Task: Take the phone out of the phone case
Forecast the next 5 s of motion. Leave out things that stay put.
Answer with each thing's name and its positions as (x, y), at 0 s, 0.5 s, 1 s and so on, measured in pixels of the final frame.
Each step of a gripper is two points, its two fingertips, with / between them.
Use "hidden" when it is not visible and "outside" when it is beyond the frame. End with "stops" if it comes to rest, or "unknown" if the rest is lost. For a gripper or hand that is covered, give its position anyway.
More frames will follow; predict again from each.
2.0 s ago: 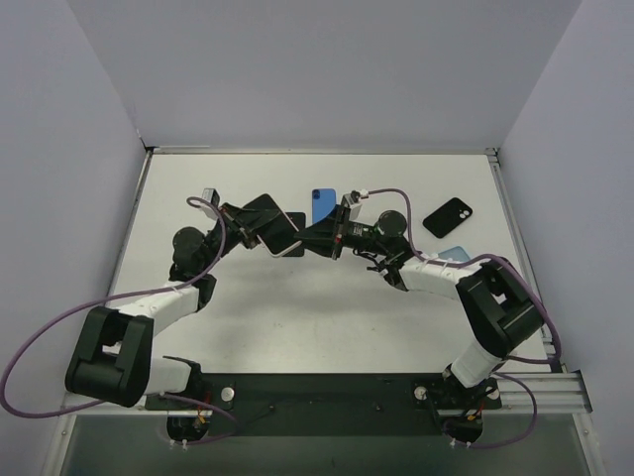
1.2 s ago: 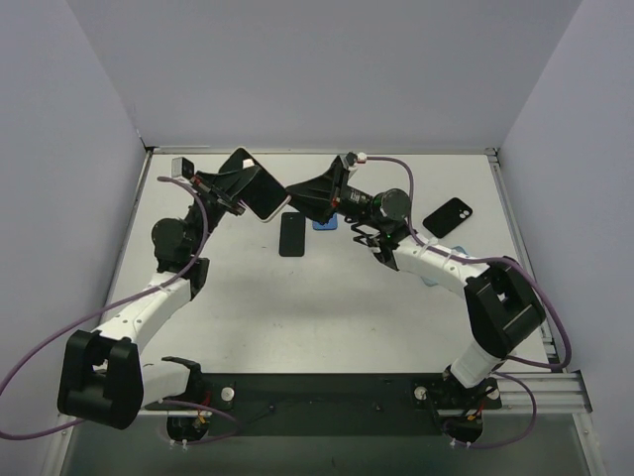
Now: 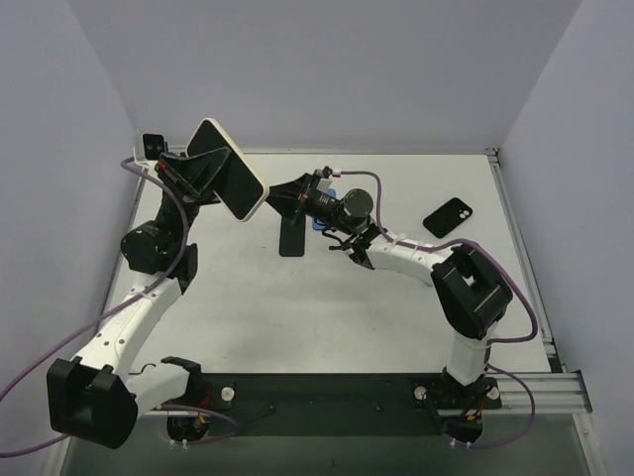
purple phone: (227, 170) (242, 179) (256, 187) (257, 190) (255, 187) (247, 173) (240, 159) (247, 177) (274, 225) (287, 245) (287, 248)
beige translucent phone case: (227, 170) (242, 179) (256, 187) (257, 190) (255, 187) (247, 173) (240, 159) (247, 177) (274, 225) (287, 245) (287, 248)
robot's left gripper: (234, 147)/(230, 146) (258, 165)/(256, 163) (266, 170)/(264, 168) (268, 174)/(266, 172) (267, 174)/(266, 172) (257, 154)/(255, 152) (246, 137)/(244, 135) (247, 150)/(243, 149) (294, 220)/(294, 219) (305, 240)/(305, 239) (304, 240)/(304, 239)
robot's right gripper: (259, 187)/(258, 189) (303, 187)/(299, 200) (296, 213)/(300, 218) (293, 211)/(295, 215) (283, 210)/(283, 211) (277, 182)/(275, 186) (274, 164)/(270, 169) (268, 185)/(267, 188) (314, 178)/(313, 190) (295, 197)/(296, 207) (296, 208)/(296, 213)

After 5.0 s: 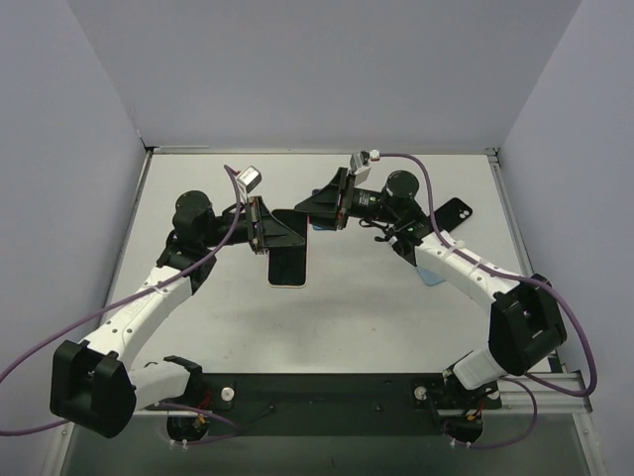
purple phone: (287, 248) (287, 247) (291, 247) (293, 248) (293, 249) (290, 242) (287, 230) (284, 214) (280, 199) (282, 198) (284, 194)
beige translucent phone case: (287, 248) (287, 247) (291, 247) (293, 248) (293, 249) (290, 242) (287, 230) (284, 214) (280, 199) (282, 198) (284, 194)
robot's left gripper: (304, 241)/(305, 240) (304, 240)/(304, 239) (304, 243)/(303, 237) (303, 240)/(303, 239) (303, 240)/(302, 239) (302, 238)/(302, 237) (298, 225)/(298, 223) (294, 202)/(293, 202) (291, 189)/(290, 190) (292, 188)/(291, 189) (296, 186)/(294, 186)
robot's right gripper: (296, 207)/(296, 214) (296, 208)/(296, 211) (306, 208)/(306, 211) (307, 206)/(308, 212) (308, 206)/(309, 213) (307, 211)/(307, 213) (300, 195)/(298, 200) (294, 169)/(291, 174) (294, 152)/(288, 157) (294, 153)/(288, 157) (299, 154)/(293, 158)

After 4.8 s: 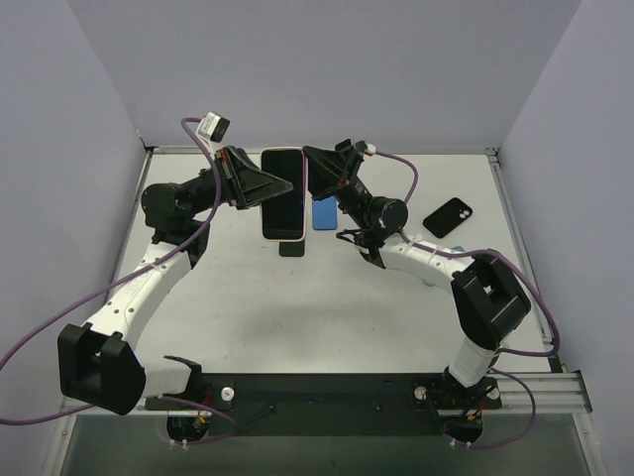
purple phone: (283, 194) (285, 194) (284, 193) (284, 196) (284, 197) (285, 213) (288, 229) (300, 250) (332, 267) (366, 282) (364, 296)
beige translucent phone case: (283, 194) (285, 194) (284, 193) (284, 196) (284, 197) (285, 213) (288, 229) (301, 250) (334, 268) (370, 283) (367, 297)
robot's left gripper: (295, 185)/(293, 185) (297, 185)/(295, 185) (297, 184)/(295, 183) (296, 184)/(294, 183) (297, 188)/(295, 187) (298, 204)/(296, 205) (299, 221)/(298, 221) (314, 239)/(317, 229) (296, 257)/(309, 249) (278, 264)/(295, 259) (275, 267)/(293, 261)
robot's right gripper: (297, 152)/(291, 156) (301, 154)/(294, 158) (300, 153)/(294, 157) (298, 155)/(296, 159) (298, 165)/(299, 167) (293, 189)/(296, 190) (295, 206)/(297, 206) (312, 232)/(315, 234) (350, 252)/(354, 253) (368, 263)/(372, 263) (362, 277)/(368, 277)

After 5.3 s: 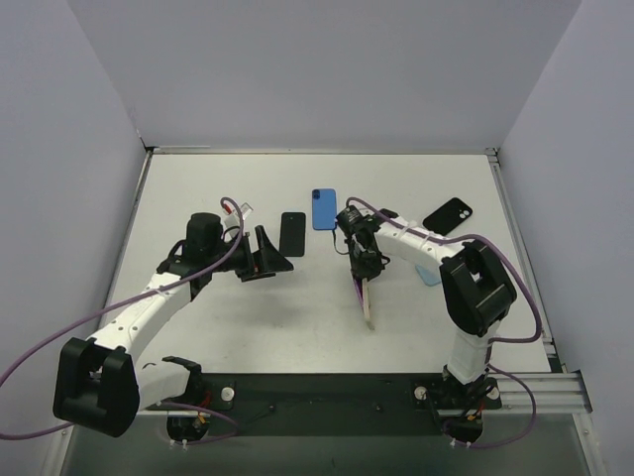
purple phone: (363, 298) (354, 302) (352, 304) (351, 304) (351, 305) (350, 306) (350, 306) (350, 306) (349, 307) (344, 308) (344, 311)
robot's left gripper: (275, 272)/(292, 266) (278, 275)/(294, 266) (301, 291)/(318, 275) (323, 275)/(339, 251) (325, 281)/(340, 257) (308, 303)/(321, 278) (316, 298)/(330, 274) (327, 294)/(341, 271) (330, 293)/(340, 279) (327, 296)/(335, 286) (334, 304)/(338, 300)
robot's right gripper: (361, 284)/(367, 283) (356, 298)/(362, 297) (354, 297)/(358, 296) stops

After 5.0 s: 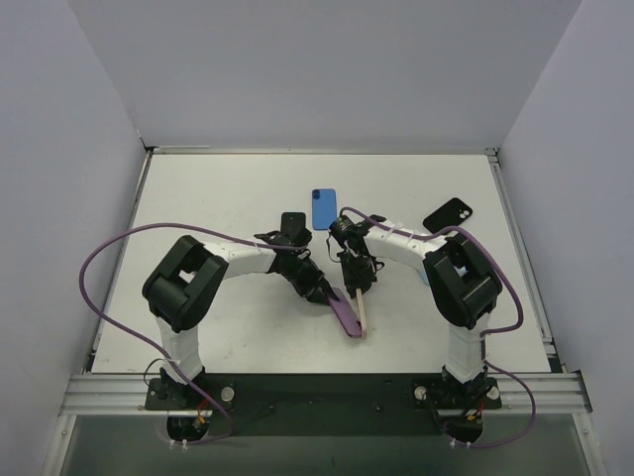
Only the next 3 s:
purple phone: (344, 311) (324, 295) (297, 275) (255, 250) (245, 249) (247, 252) (249, 253)
beige translucent phone case: (361, 308) (368, 288) (377, 269) (390, 252) (393, 247) stops
robot's left gripper: (333, 304)/(338, 300) (333, 300)/(334, 299) (286, 264)/(286, 262) (239, 235)/(240, 234) (236, 244)/(239, 239) (218, 252)/(236, 234) (228, 279)/(247, 266)
robot's right gripper: (353, 298)/(356, 298) (357, 295)/(361, 295) (376, 235)/(379, 236) (396, 222)/(423, 239) (408, 242)/(437, 261) (411, 248)/(441, 267) (414, 253)/(445, 272)

